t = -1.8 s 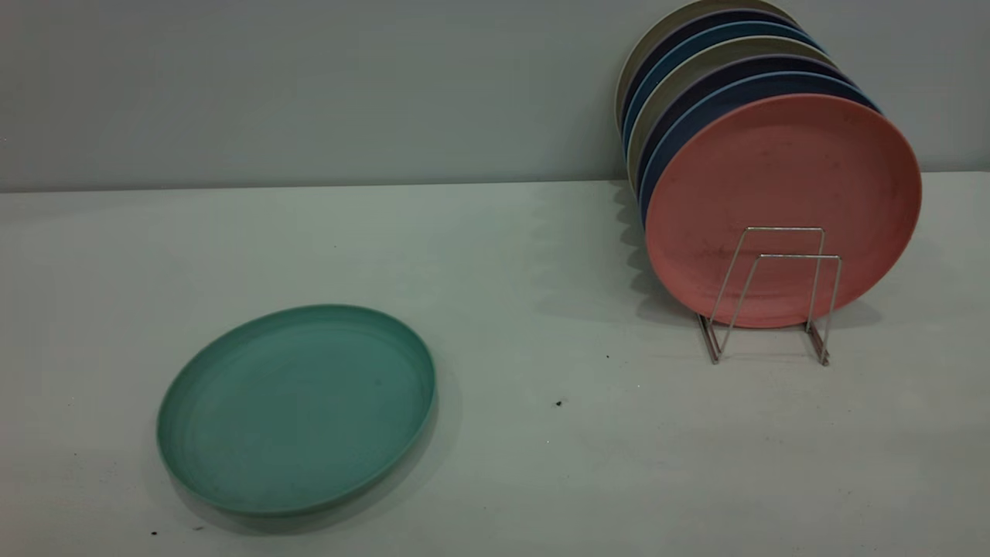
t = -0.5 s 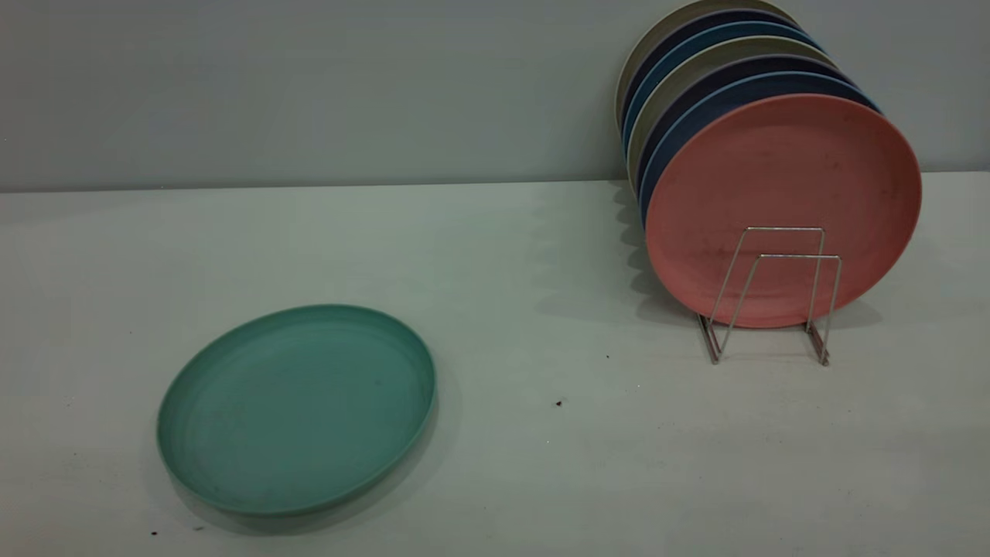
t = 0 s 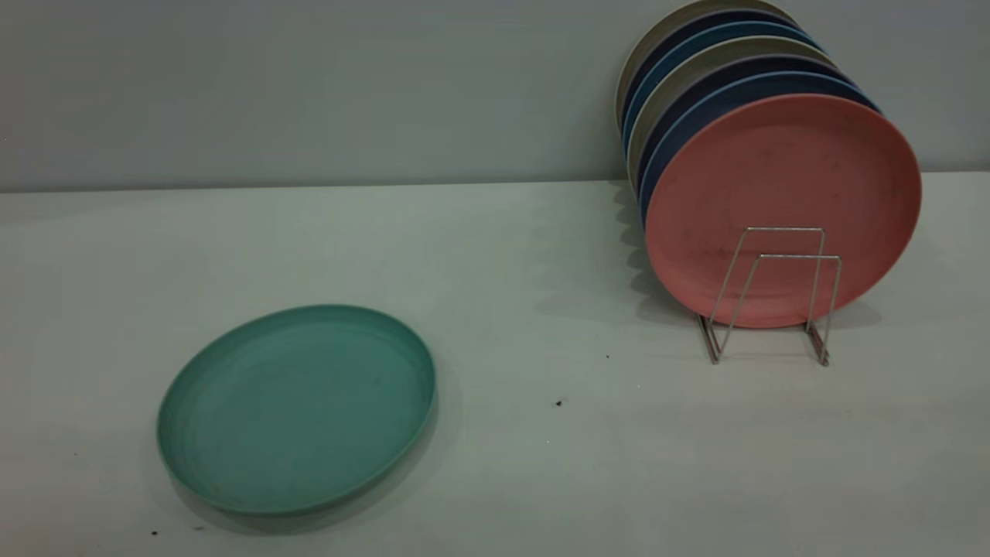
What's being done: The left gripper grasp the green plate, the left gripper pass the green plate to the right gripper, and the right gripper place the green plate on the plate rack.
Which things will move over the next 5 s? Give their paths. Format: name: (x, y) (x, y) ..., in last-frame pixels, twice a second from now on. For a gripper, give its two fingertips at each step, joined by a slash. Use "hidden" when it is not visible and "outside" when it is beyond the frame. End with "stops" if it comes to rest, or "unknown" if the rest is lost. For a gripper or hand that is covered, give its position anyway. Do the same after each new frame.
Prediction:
green plate: (295, 408) (295, 408) (295, 408) (295, 408) (295, 408) (297, 407) (328, 375) (360, 343) (386, 325) (398, 350) (410, 374)
robot's left gripper: outside outside outside outside/(43, 254) (115, 353)/(171, 345) (158, 415)/(207, 405) (197, 419)/(212, 414) (223, 386)/(225, 385) (292, 309)/(293, 309) (326, 319)/(327, 318) (311, 338)/(312, 337)
robot's right gripper: outside outside (851, 27)/(902, 29) (548, 232)/(598, 223) (508, 261)/(559, 257) (507, 256)/(558, 252) (507, 255)/(559, 251) (584, 226)/(631, 233) (538, 233)/(576, 252) (516, 246)/(553, 270) (551, 206)/(583, 232)

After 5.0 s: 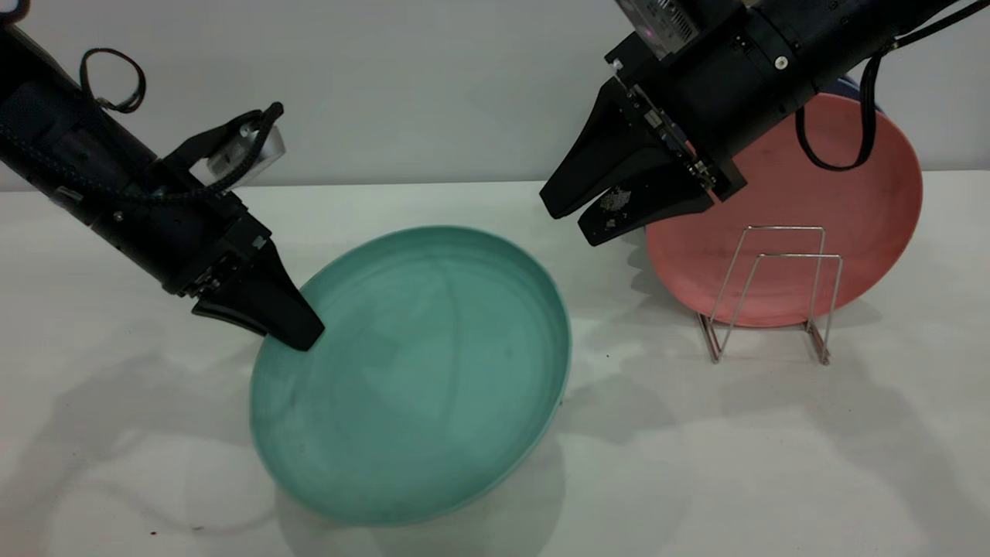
green plate: (410, 374) (423, 342) (436, 310) (490, 305) (647, 179) (773, 92) (803, 105) (790, 142) (783, 199) (786, 238) (790, 240)
robot's left gripper: (311, 338)/(312, 337) (342, 302)/(343, 301) (344, 297)/(354, 290) (340, 274)/(366, 241) (270, 156)/(289, 128) (267, 160)/(287, 131) (267, 160)/(288, 131) (267, 160)/(288, 131) (267, 161)/(287, 131) (233, 105)/(253, 70) outside
robot's right gripper: (551, 206)/(583, 232) (529, 268)/(562, 291) (522, 286)/(533, 292) (567, 278)/(575, 280) (703, 160)/(705, 152) (849, 21)/(850, 8) (838, 60)/(839, 48) (828, 110)/(828, 99) (824, 127)/(826, 99) (907, 22)/outside outside

